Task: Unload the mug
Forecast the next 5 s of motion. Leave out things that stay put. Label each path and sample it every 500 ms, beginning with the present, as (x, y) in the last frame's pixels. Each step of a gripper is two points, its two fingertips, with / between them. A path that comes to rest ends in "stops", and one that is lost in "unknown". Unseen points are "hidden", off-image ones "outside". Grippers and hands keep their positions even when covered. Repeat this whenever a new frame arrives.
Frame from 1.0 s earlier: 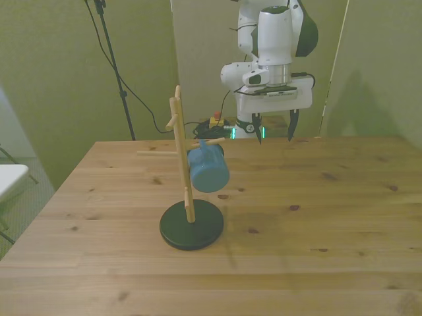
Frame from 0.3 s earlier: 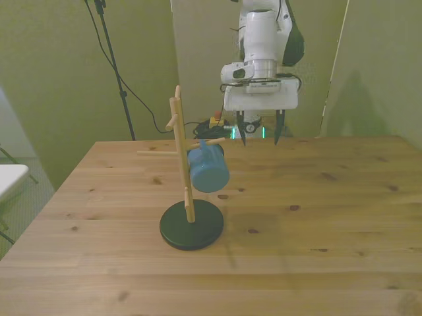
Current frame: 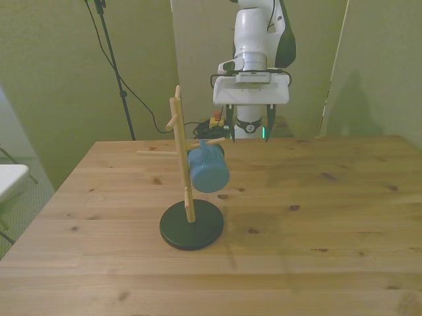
blue mug: (208, 167) (208, 167) (208, 167) (208, 167) (208, 167) (209, 167) (215, 167) (219, 157) (232, 144) (263, 143) (274, 154)
gripper: (236, 139)/(265, 139) (225, 145)/(258, 145) (214, 158)/(249, 159) (213, 166)/(249, 167) (218, 168)/(246, 169) (225, 168)/(239, 169) (233, 168)/(234, 168) (238, 157)/(238, 157) (248, 143)/(248, 143) (286, 142)/(286, 142) (285, 150)/(285, 150)

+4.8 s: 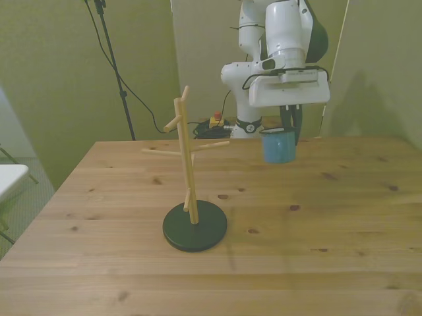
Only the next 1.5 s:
blue mug: (278, 145) (268, 167) stops
gripper: (294, 142)/(294, 142) (282, 163)/(282, 163) (280, 164)/(280, 164) (279, 163)/(282, 162)

